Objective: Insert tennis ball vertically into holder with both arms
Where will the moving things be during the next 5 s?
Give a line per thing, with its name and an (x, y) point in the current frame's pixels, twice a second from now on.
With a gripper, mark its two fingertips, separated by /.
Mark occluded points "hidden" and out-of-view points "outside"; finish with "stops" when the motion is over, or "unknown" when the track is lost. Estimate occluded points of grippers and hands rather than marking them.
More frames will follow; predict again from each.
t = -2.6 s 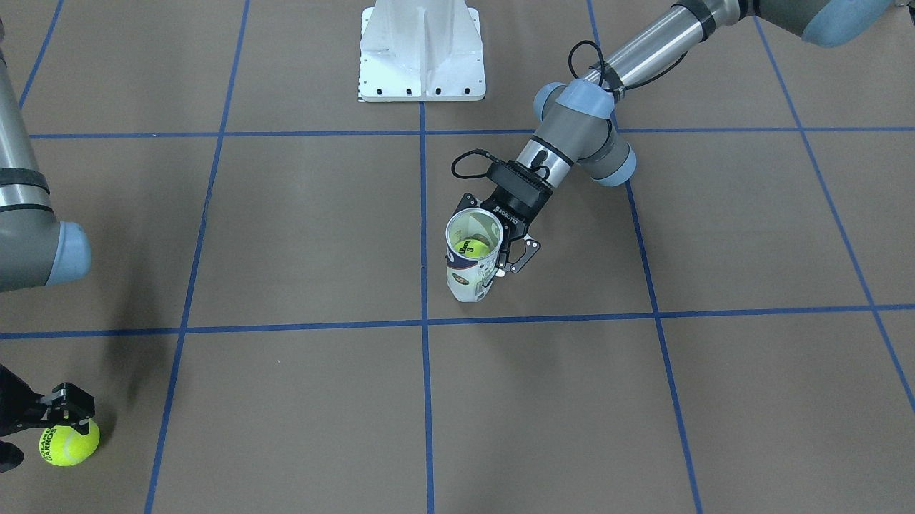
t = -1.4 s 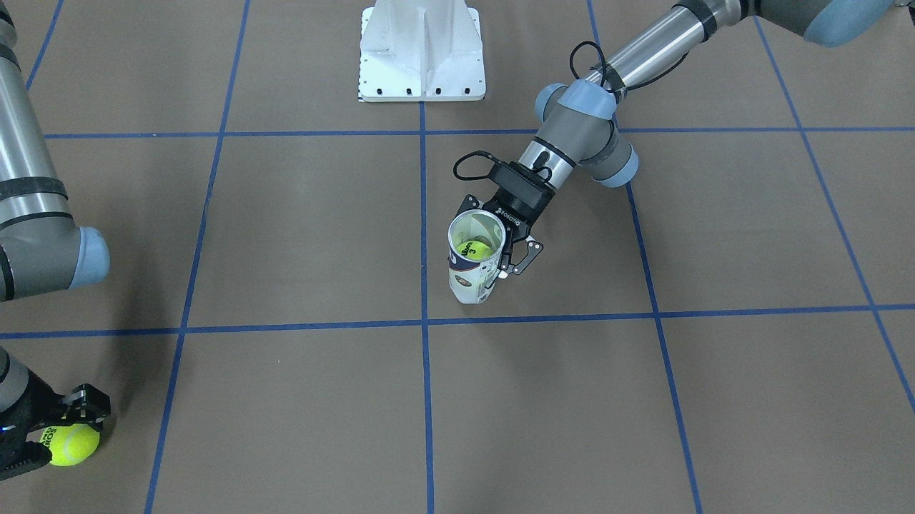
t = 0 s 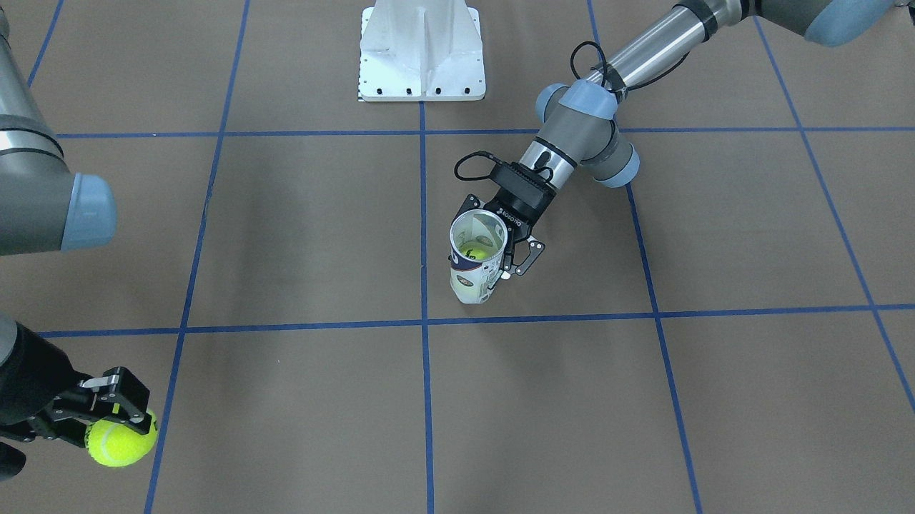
yellow tennis ball: (122, 437) (260, 352) (398, 267) (478, 223) (483, 233) (483, 241) (481, 249) (480, 256) (486, 256) stops
robot's right gripper: (176, 415)/(122, 425) (348, 296)/(296, 305) (467, 216)/(415, 228) (513, 228)/(466, 237) (514, 233)/(468, 240) (513, 230)/(453, 240) (515, 218)/(447, 231) (509, 221)/(441, 234) (505, 222)/(436, 235) (494, 222)/(426, 234) (489, 225)/(421, 237)

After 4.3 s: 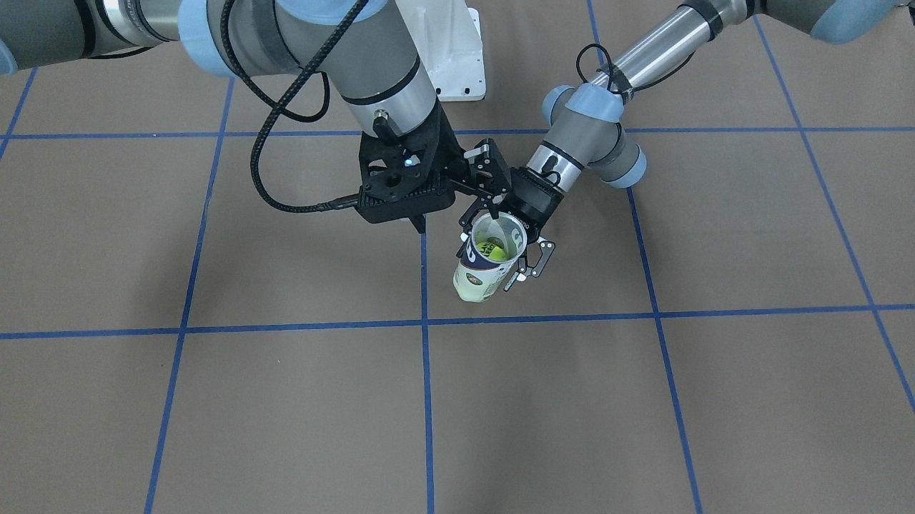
robot's left gripper: (502, 289)/(459, 258) (500, 287)/(457, 256) (504, 286)/(462, 255) (526, 275)/(484, 244) (533, 270)/(491, 240) (557, 253)/(515, 223) (671, 250)/(624, 220) (826, 263)/(768, 245) outside/(894, 255) outside outside
robot's right gripper: (497, 221)/(429, 233) (490, 224)/(423, 236) (489, 225)/(420, 238) (484, 228)/(416, 240) (478, 227)/(411, 239) (461, 224)/(394, 236) (302, 268)/(234, 280) (115, 295)/(39, 314) outside outside outside

